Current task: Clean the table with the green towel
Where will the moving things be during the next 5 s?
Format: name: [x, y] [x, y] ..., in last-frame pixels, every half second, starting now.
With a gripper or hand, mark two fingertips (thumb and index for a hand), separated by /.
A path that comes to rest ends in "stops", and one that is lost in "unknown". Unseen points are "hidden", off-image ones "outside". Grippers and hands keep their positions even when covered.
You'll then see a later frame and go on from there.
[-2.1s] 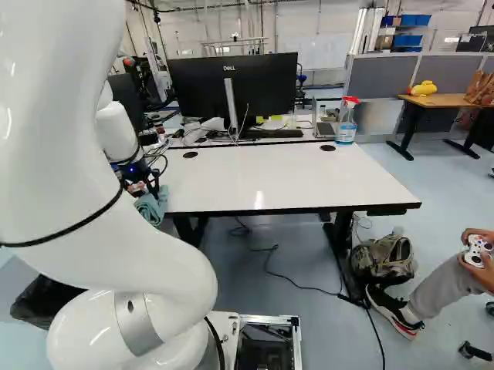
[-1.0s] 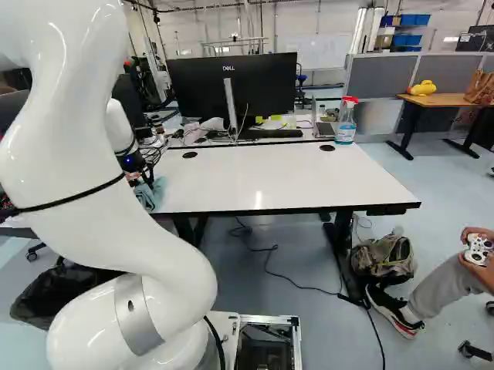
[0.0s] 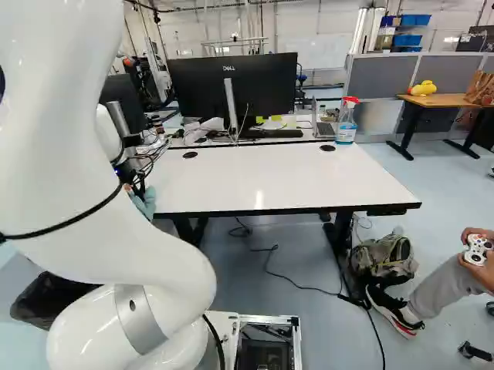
green towel: [139, 203] [151, 206] [155, 206] [163, 203] [172, 200] [180, 196] [186, 187] [192, 177] [194, 170] [184, 168] [172, 166]
robot's right gripper: [143, 207]/[148, 206] [156, 206]/[161, 205] [162, 203]/[167, 202] [166, 193]/[171, 192] [179, 190]/[183, 190] [187, 190]/[192, 190] [188, 187]/[193, 186] [198, 172]/[202, 171] [201, 163]/[205, 163] [190, 161]/[194, 161] [178, 161]/[182, 161]

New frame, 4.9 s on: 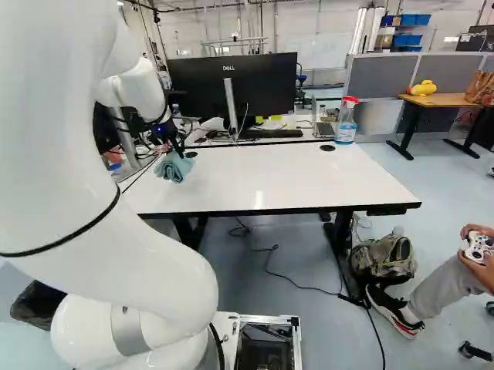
green towel: [174, 166] [161, 166] [147, 171] [133, 175] [122, 180] [124, 187] [127, 194] [127, 198] stops
robot's right gripper: [180, 161]/[185, 161] [168, 162]/[173, 161] [154, 164]/[159, 164] [139, 170]/[144, 169] [123, 176]/[128, 174] [125, 182]/[130, 181] [130, 190]/[135, 189] [133, 197]/[137, 196] [132, 202]/[137, 200] stops

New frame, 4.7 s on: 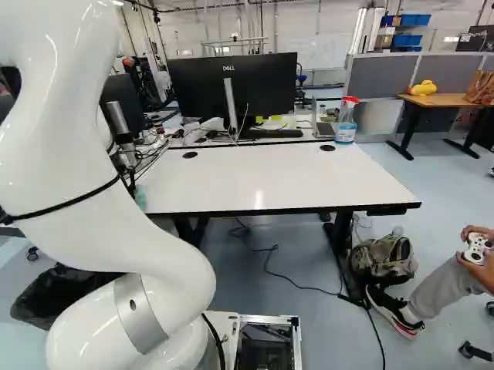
green towel: [127, 199] [123, 198] [123, 200] [132, 204] [138, 201] [139, 197] [131, 198] [127, 201] [129, 203] [140, 201] [153, 197]
robot's right gripper: [133, 204]/[138, 203] [128, 205]/[133, 203] [122, 211]/[128, 209] [135, 211]/[140, 209] [147, 203]/[152, 202] [141, 199]/[146, 197] [128, 204]/[133, 203] [130, 210]/[135, 209] [132, 207]/[137, 205] [144, 195]/[149, 194] [158, 187]/[163, 186]

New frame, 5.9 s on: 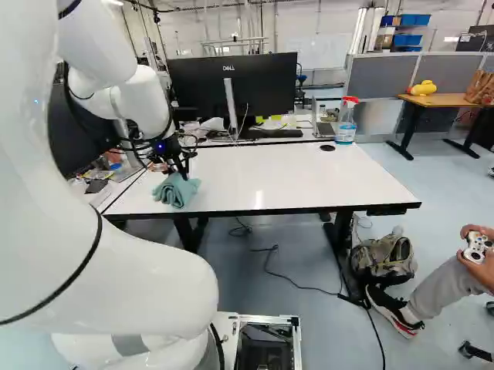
green towel: [176, 190] [177, 190] [180, 187] [190, 174] [204, 164] [219, 159] [232, 155] [245, 150] [257, 146] [266, 142] [276, 139]
white game controller: [478, 247] [478, 247] [478, 247] [478, 247] [478, 247] [479, 248] [485, 257] [491, 265] stops
human hand on the left: [488, 250]/[458, 251] [487, 249]/[458, 251] [486, 249]/[458, 251] [487, 249]/[458, 251] [487, 250]/[458, 251] [486, 252]/[461, 254] [489, 266]/[471, 265] [492, 279]/[482, 276] [492, 285]/[484, 280] stops
human hand on the right: [482, 234]/[463, 237] [482, 234]/[464, 238] [483, 234]/[465, 238] [484, 234]/[464, 238] [482, 233]/[461, 237] [482, 235]/[463, 238] [485, 240]/[469, 247] [487, 246]/[476, 256] stops
robot's right gripper: [185, 184]/[189, 183] [186, 184]/[191, 183] [187, 180]/[192, 180] [198, 166]/[203, 166] [212, 158]/[217, 158] [226, 154]/[231, 154] [240, 150]/[244, 150] [252, 146]/[256, 146] [263, 142]/[267, 142] [273, 138]/[277, 139] [282, 134]/[286, 135]

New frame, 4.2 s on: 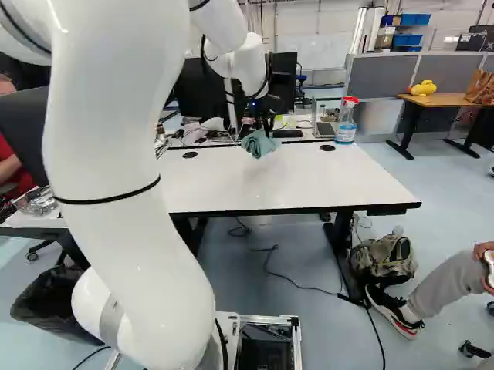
green towel: [261, 144] [270, 141] [279, 137] [287, 134] [292, 137] [292, 158] stops
robot's right gripper: [267, 140]/[271, 141] [277, 136]/[280, 137] [286, 133]/[289, 134] [294, 130]/[298, 130] [294, 128]/[304, 130] [286, 124]/[312, 129] [279, 125]/[306, 130] [269, 127]/[297, 133] [258, 130]/[286, 135] [247, 133]/[276, 138] [235, 136]/[265, 140]

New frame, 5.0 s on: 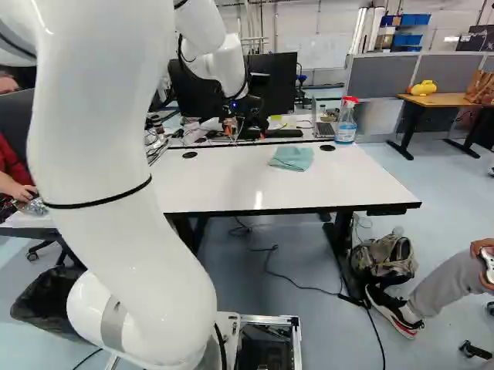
robot's right gripper: [235, 136]/[265, 140] [223, 140]/[254, 144] [211, 144]/[243, 148] [197, 149]/[231, 151] [196, 149]/[230, 151] [198, 151]/[232, 153] [202, 154]/[235, 156] [207, 159]/[239, 160] [210, 164]/[243, 165] [212, 170]/[245, 170] [212, 173]/[245, 174]

